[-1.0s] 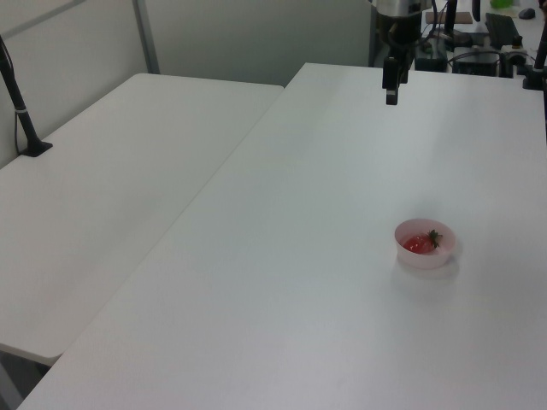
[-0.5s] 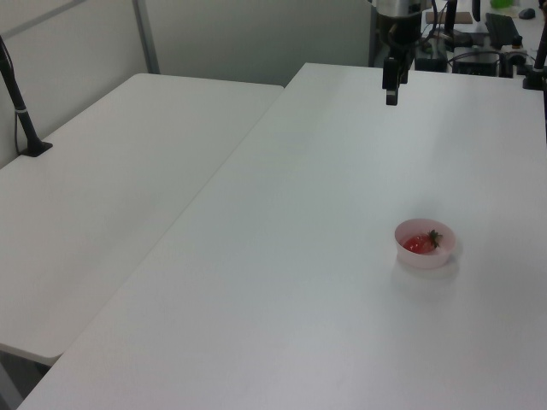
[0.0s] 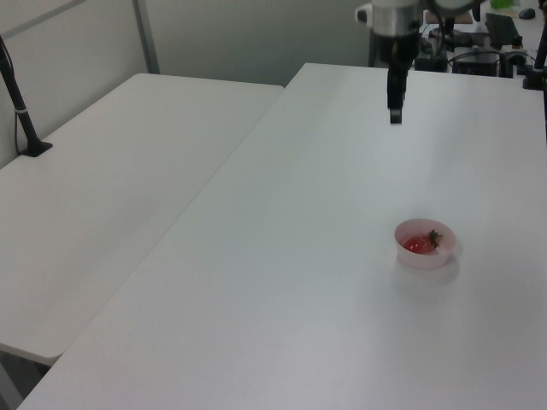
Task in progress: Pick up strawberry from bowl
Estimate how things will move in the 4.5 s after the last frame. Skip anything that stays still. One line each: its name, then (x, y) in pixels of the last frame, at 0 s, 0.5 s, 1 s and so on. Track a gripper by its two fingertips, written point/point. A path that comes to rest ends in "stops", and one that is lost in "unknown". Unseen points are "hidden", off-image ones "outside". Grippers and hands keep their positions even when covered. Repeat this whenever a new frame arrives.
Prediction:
red strawberry: (421, 243) (421, 243) (421, 243) (421, 244) (419, 241) (413, 233) (399, 165) (386, 140) (389, 146) (390, 148)
gripper: (400, 103)/(397, 125) (411, 184)/(423, 208) (415, 218)/(428, 241) (419, 233)/(433, 254) (422, 238)/(430, 250) (417, 233)/(424, 244) (401, 162)/(407, 172) (388, 136)/(389, 144) (394, 144)/(393, 153) (391, 99)/(380, 118)

